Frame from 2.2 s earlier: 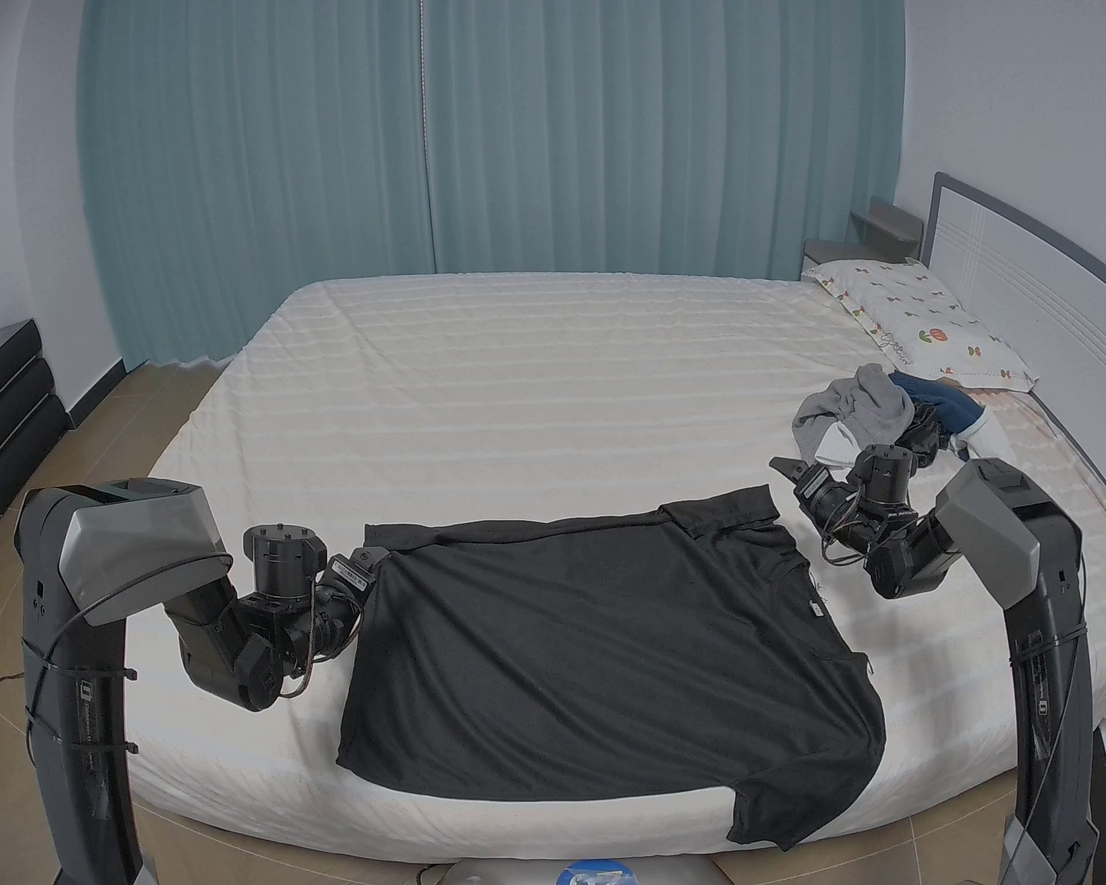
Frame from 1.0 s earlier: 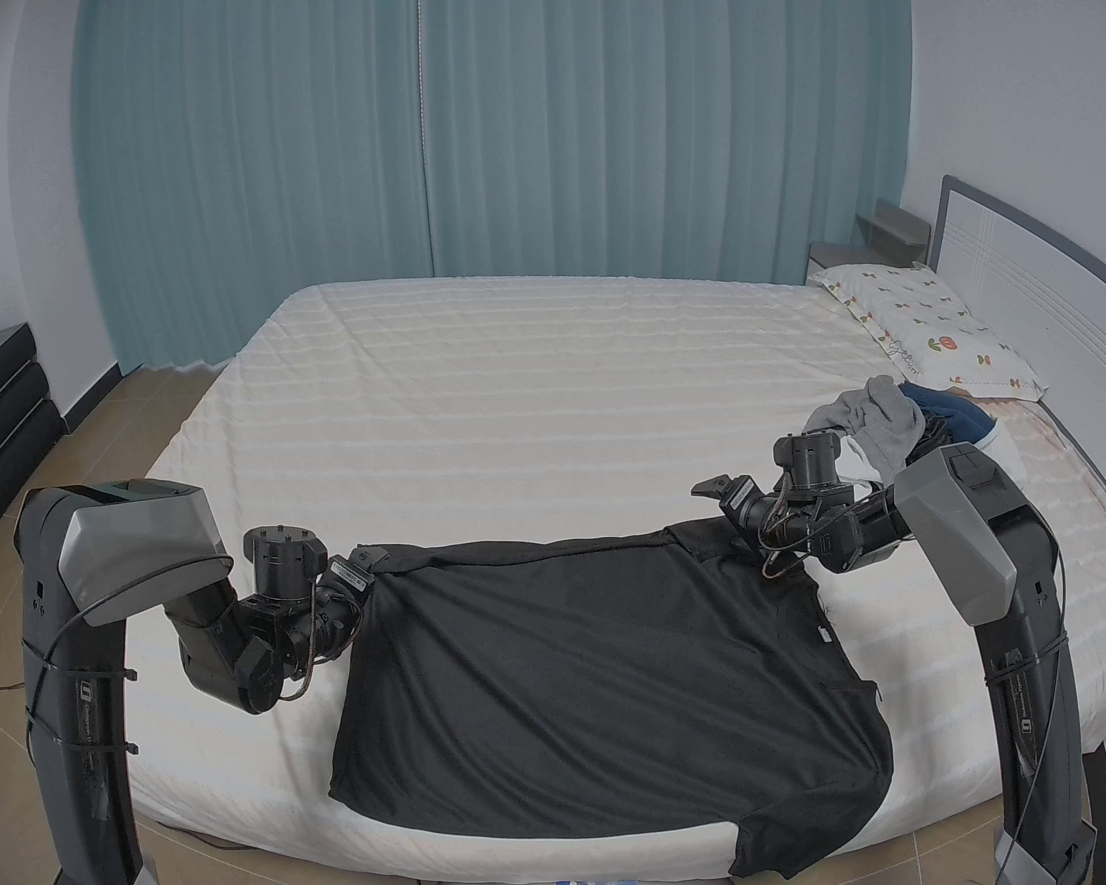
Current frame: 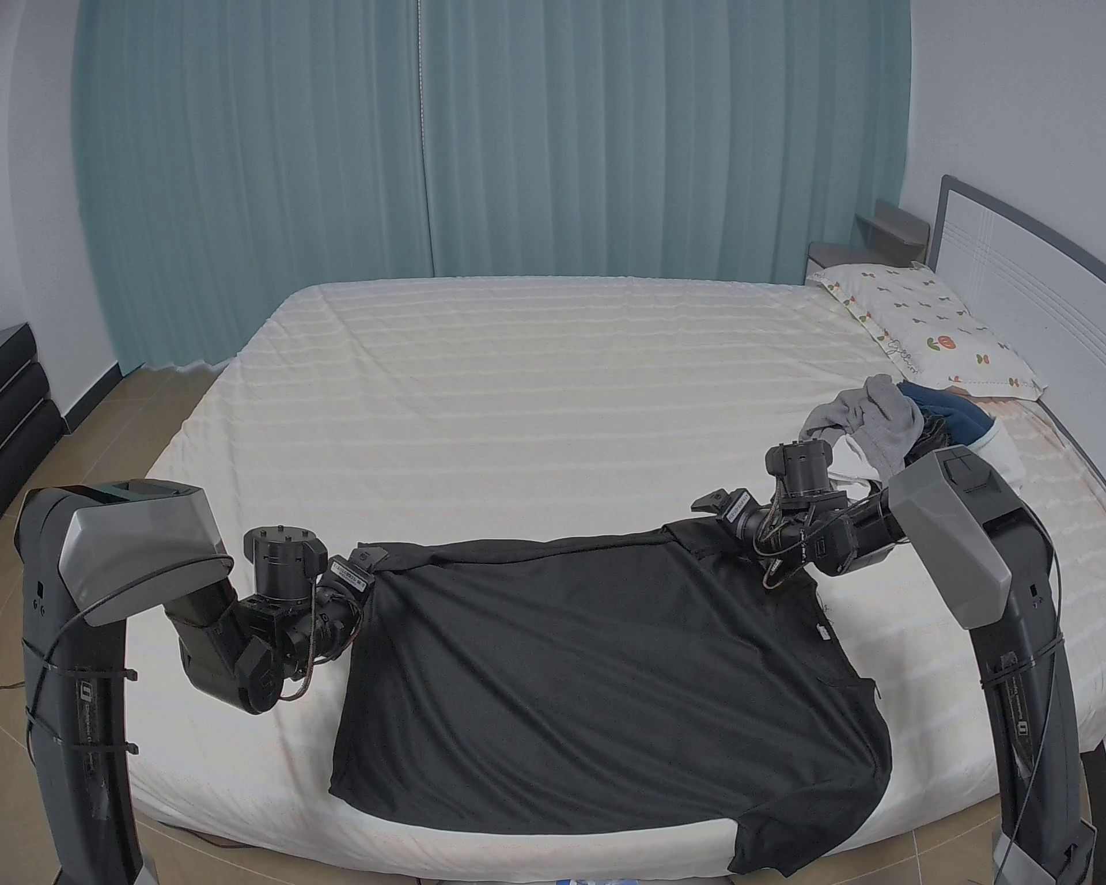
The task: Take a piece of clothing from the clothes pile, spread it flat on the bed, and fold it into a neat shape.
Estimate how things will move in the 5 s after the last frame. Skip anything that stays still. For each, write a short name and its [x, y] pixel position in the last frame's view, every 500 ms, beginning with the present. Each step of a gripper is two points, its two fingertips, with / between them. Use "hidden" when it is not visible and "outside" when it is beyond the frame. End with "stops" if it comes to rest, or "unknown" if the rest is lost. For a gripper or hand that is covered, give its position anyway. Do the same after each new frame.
robot's left gripper: [353, 616]/[384, 554] [353, 617]/[384, 555] [353, 617]/[384, 555] [353, 617]/[384, 554] [354, 616]/[384, 554] [353, 616]/[384, 554] [353, 616]/[384, 554] [353, 600]/[382, 537] [352, 556]/[390, 500] [362, 562]/[402, 509] [371, 569]/[412, 519]
robot's right gripper: [699, 499]/[740, 546] [694, 413]/[727, 458] [713, 449]/[748, 492] [740, 462]/[776, 501] [739, 479]/[775, 517] [759, 502]/[762, 506] [774, 470]/[775, 472] [778, 448]/[780, 450] [778, 452]/[780, 454] stops

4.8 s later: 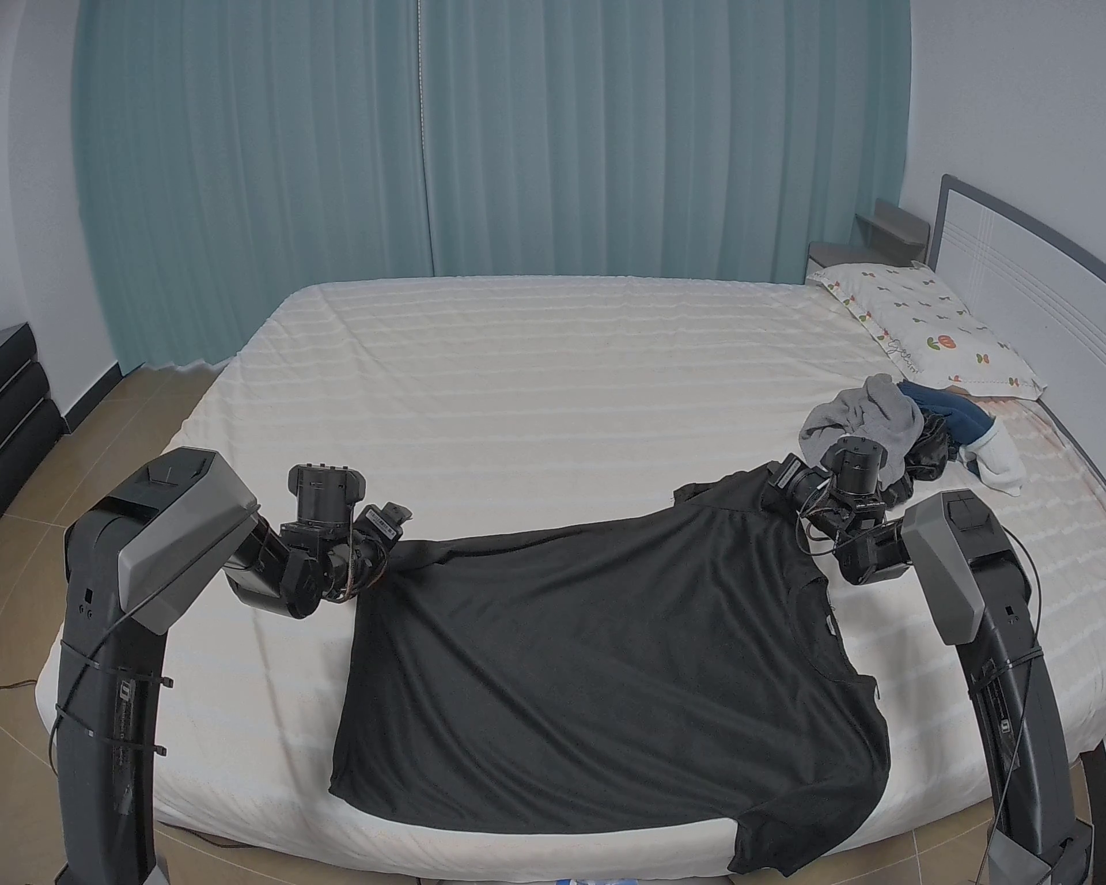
robot's left gripper: [367, 567]/[408, 515] [391, 540]/[395, 535] [376, 502]/[378, 499] [359, 489]/[361, 486] [363, 502]/[364, 499] [358, 529]/[381, 495] [338, 545]/[373, 491] [340, 595]/[373, 535] stops
robot's right gripper: [777, 459]/[779, 460] [774, 462]/[776, 463] [773, 456]/[775, 458] [781, 435]/[783, 437] [770, 462]/[772, 463] [757, 450]/[794, 480] [784, 462]/[821, 496] [790, 482]/[827, 513] [789, 498]/[798, 503] [801, 483]/[803, 484] [800, 490]/[806, 493]

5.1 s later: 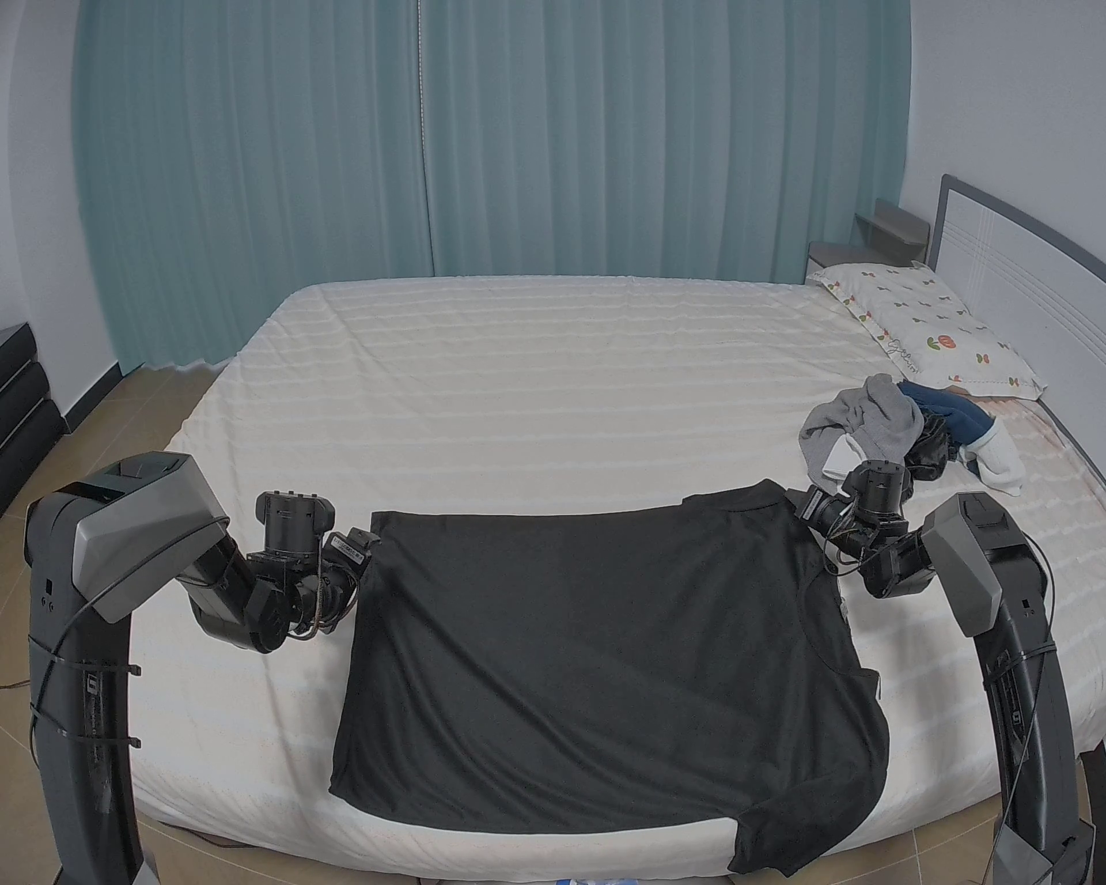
black T-shirt: [626, 671] [626, 671] [624, 658] [621, 628] [619, 613] [619, 612] [616, 612] [610, 613] stops
robot's left gripper: [344, 602]/[377, 541] [344, 605]/[376, 543] [342, 635]/[378, 571] [344, 703]/[393, 648] [347, 711]/[400, 659] [340, 720]/[395, 671] [357, 716]/[364, 712] [335, 732]/[339, 730] [328, 733]/[332, 730] [315, 740]/[354, 718] [316, 712]/[369, 661]
robot's right gripper: [794, 486]/[811, 497] [798, 494]/[836, 530] [819, 559]/[856, 606] [838, 576]/[863, 627] [841, 587]/[865, 638] [840, 589]/[865, 640] [840, 592]/[865, 643] [841, 605]/[870, 652] [837, 626]/[872, 666] [837, 647]/[877, 682] [848, 641]/[886, 677]

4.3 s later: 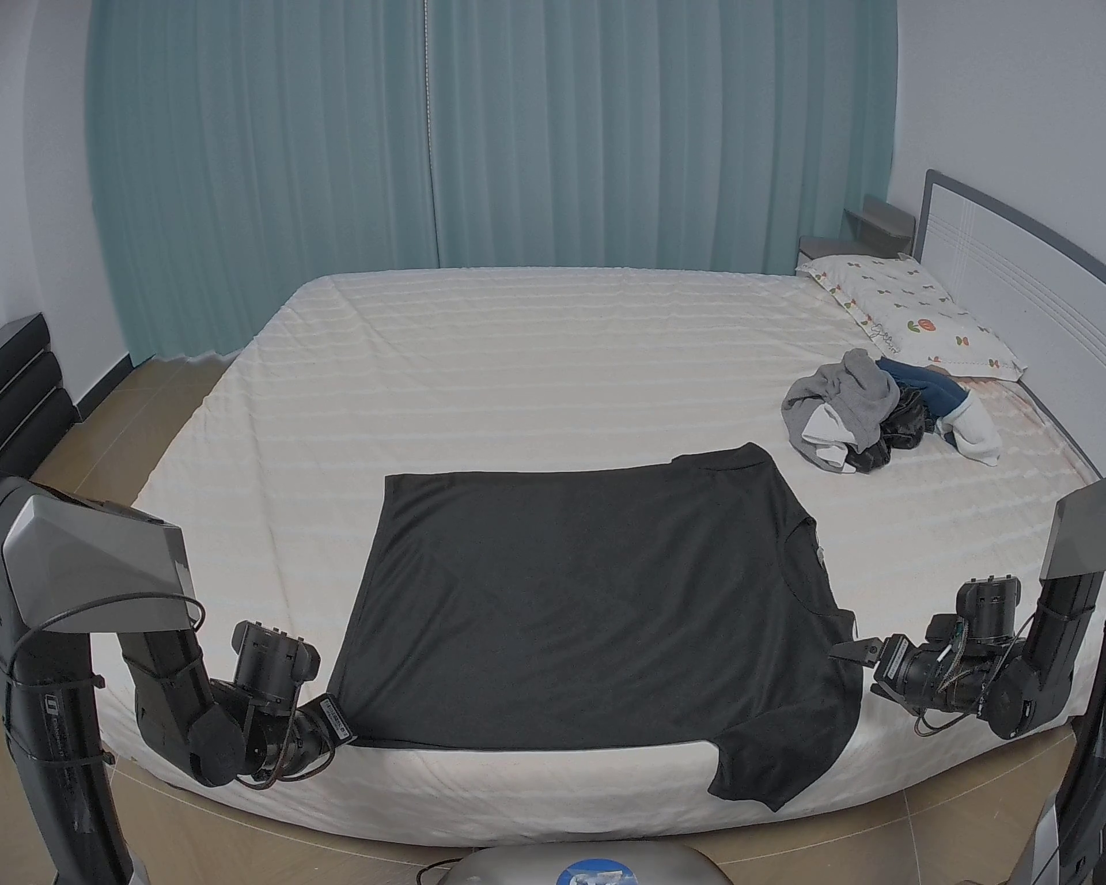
robot's left gripper: [328, 733]/[335, 729] [313, 723]/[370, 679] [331, 704]/[381, 648] [334, 703]/[385, 646] [319, 692]/[367, 635] [309, 726]/[363, 676] [320, 747]/[377, 702] [337, 760]/[395, 714] [334, 761]/[392, 715] [325, 736]/[381, 692] [340, 726]/[360, 712]
robot's right gripper: [836, 644]/[875, 680] [847, 645]/[886, 680] [849, 636]/[886, 671] [847, 636]/[885, 671] [823, 661]/[864, 693] [815, 683]/[859, 711] [820, 678]/[865, 703] [827, 691]/[871, 714] [828, 710]/[873, 732] stops

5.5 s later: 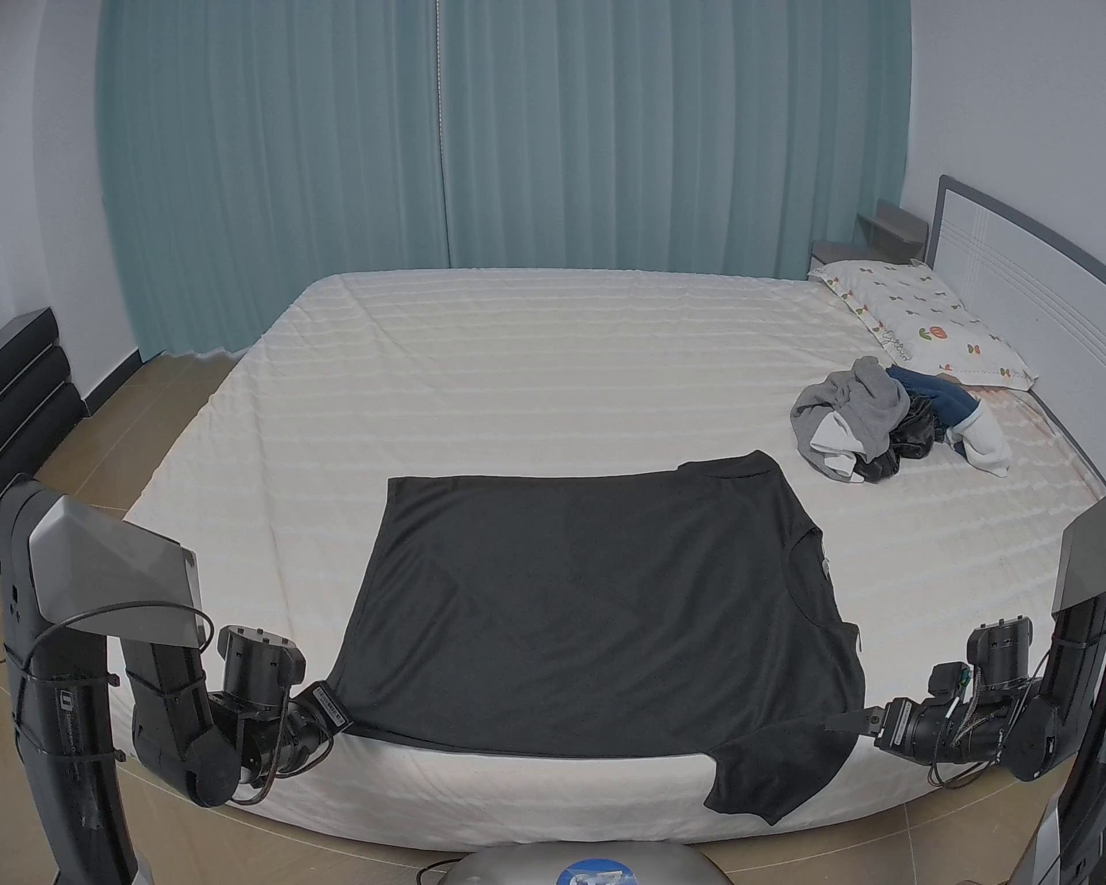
robot's left gripper: [331, 714]/[335, 711] [345, 687]/[348, 683] [328, 672]/[330, 667] [328, 675]/[331, 671] [329, 677]/[332, 673] [329, 678]/[332, 673] [329, 678]/[332, 673] [329, 677]/[332, 673] [329, 677]/[332, 673] [325, 688]/[328, 684] [316, 720]/[320, 717]
robot's right gripper: [832, 715]/[879, 734] [834, 703]/[881, 723] [843, 688]/[856, 694] [846, 640]/[848, 641] [833, 609]/[861, 637] [833, 655]/[870, 674] [809, 689]/[849, 696] [795, 713]/[836, 718] [826, 716]/[829, 717] [848, 721]/[850, 722] [872, 735]/[874, 735]

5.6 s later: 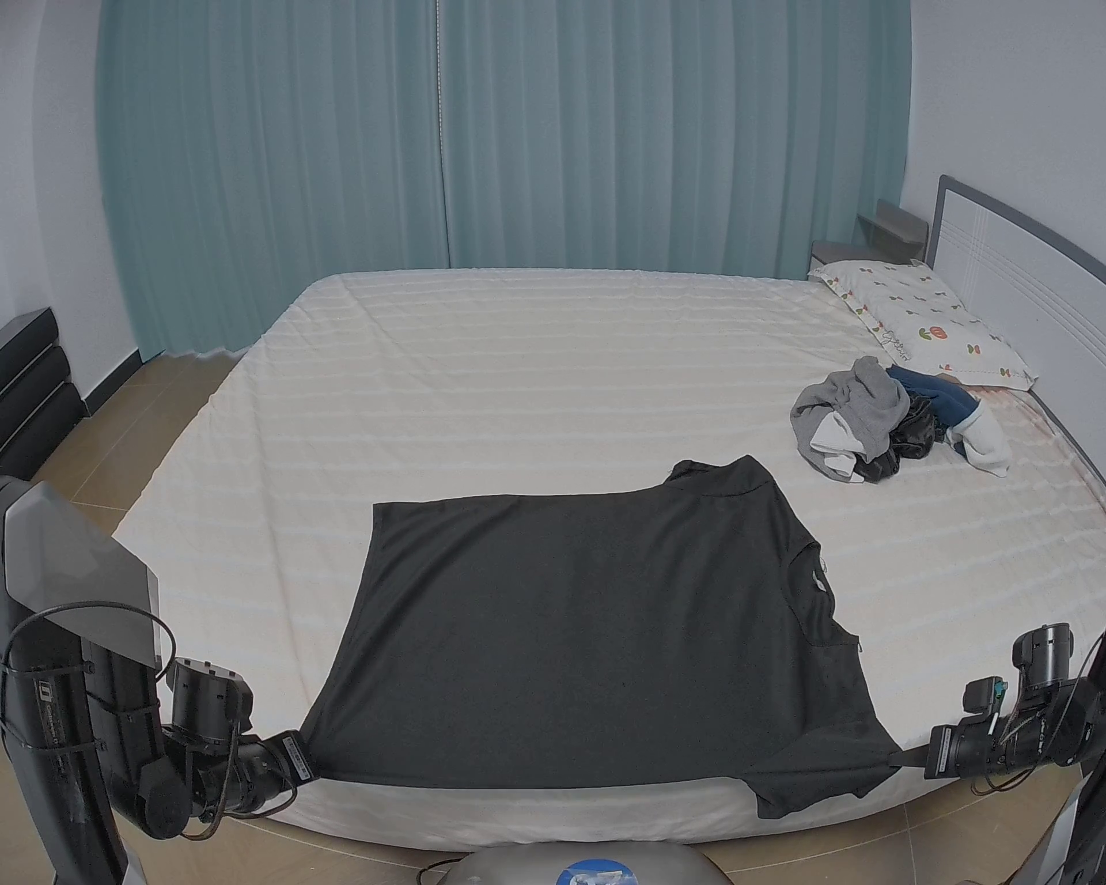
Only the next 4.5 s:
robot's left gripper: [304, 759]/[309, 757] [300, 804]/[305, 803] [300, 787]/[305, 786] [300, 680]/[304, 677] [296, 679]/[299, 675] [313, 654]/[316, 651] [329, 645]/[332, 642] [337, 644]/[340, 640] [323, 666]/[362, 610] [307, 652]/[337, 589]
robot's right gripper: [894, 753]/[897, 753] [908, 770]/[910, 770] [916, 759]/[918, 758] [913, 671]/[915, 671] [911, 669]/[914, 670] [897, 642]/[900, 643] [870, 630]/[873, 631] [858, 612]/[860, 613] [831, 592]/[867, 623] [838, 586]/[865, 628]

